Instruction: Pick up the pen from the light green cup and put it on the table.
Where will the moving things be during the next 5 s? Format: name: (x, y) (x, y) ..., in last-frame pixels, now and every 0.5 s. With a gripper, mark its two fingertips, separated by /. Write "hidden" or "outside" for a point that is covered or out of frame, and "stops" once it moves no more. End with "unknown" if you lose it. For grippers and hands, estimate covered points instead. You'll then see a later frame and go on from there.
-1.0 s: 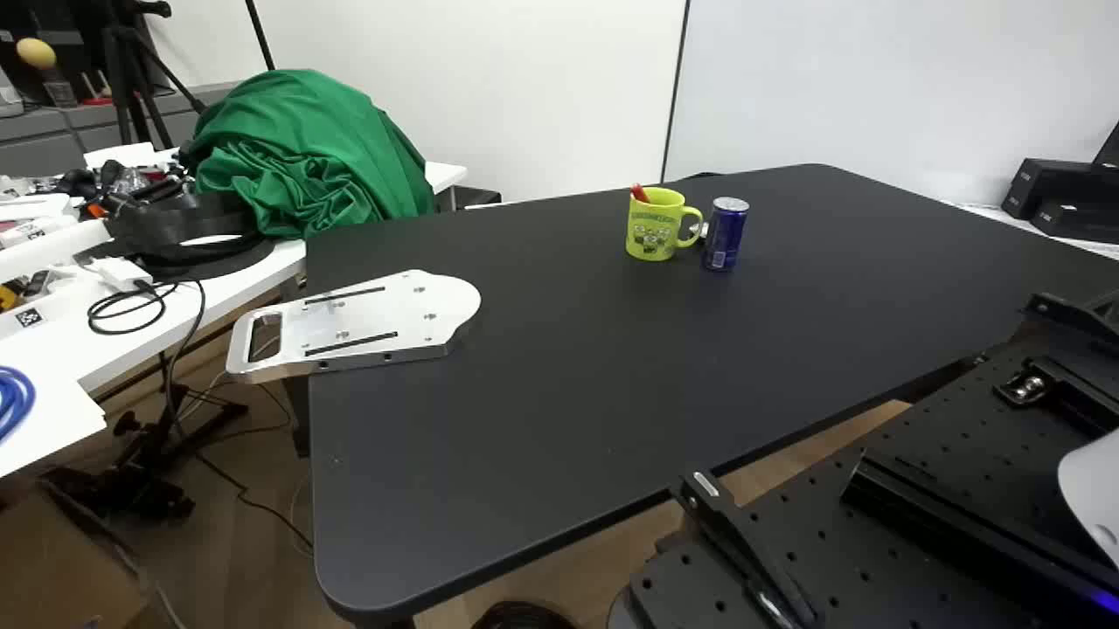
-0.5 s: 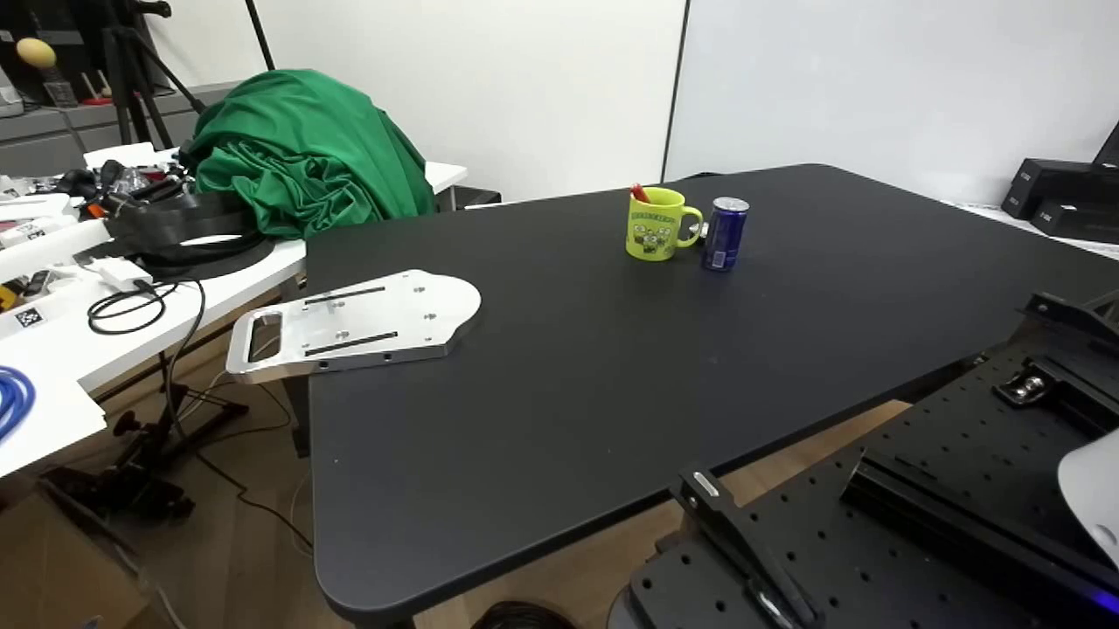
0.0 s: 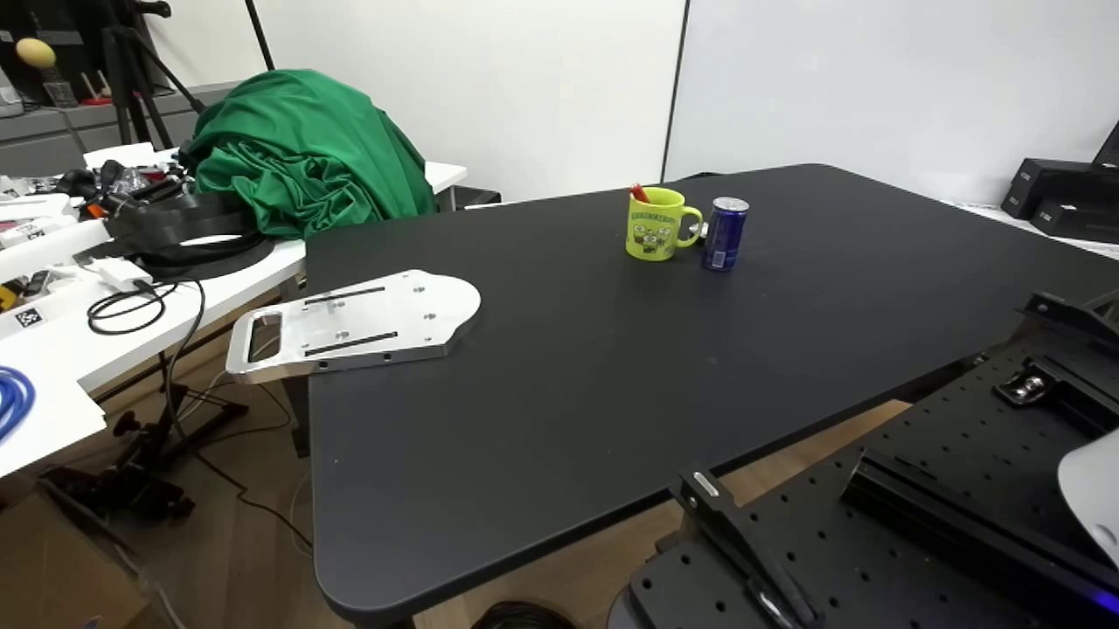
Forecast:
gripper: outside outside outside/(712, 2) (681, 52)/(671, 81) (649, 111)/(638, 136) (650, 142)/(639, 167) (650, 141)/(640, 167) (646, 147)/(639, 175) (640, 165)/(634, 192) (639, 181)/(636, 194) (648, 184)/(645, 190)

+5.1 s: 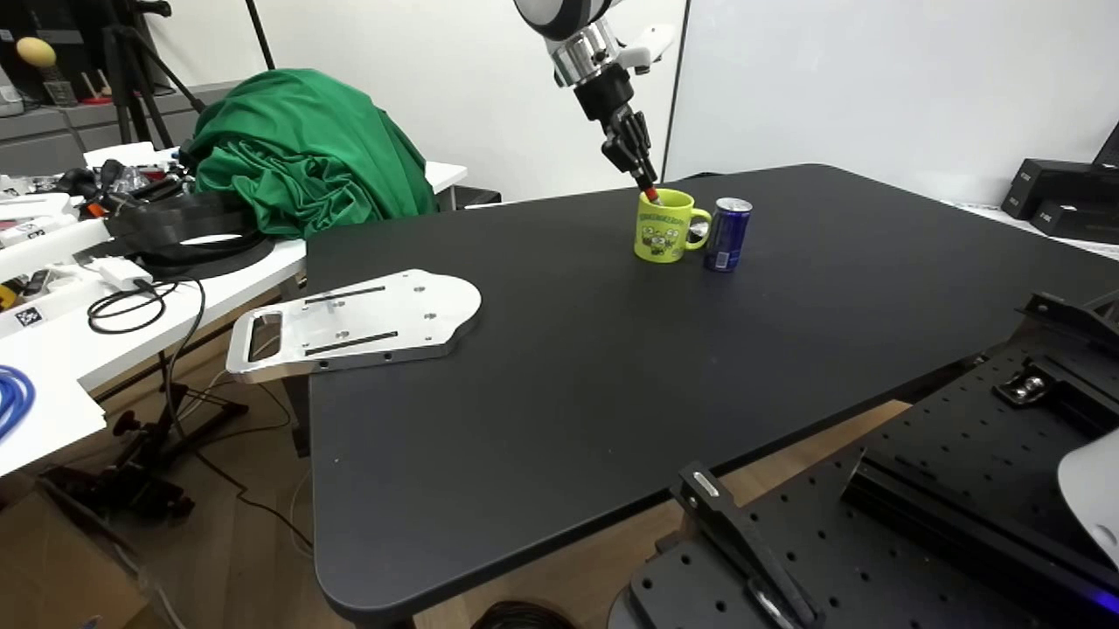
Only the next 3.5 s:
grey marker pen with red cap: (661, 213) (671, 156) (719, 89) (775, 151) (831, 214) (868, 257) (864, 264) (862, 269)
gripper: (650, 181)/(647, 187) (659, 125)/(655, 130) (711, 54)/(706, 59) (795, 101)/(789, 104) (846, 193)/(840, 194) (852, 229)/(845, 230) (813, 204)/(795, 213) (787, 149)/(764, 167)

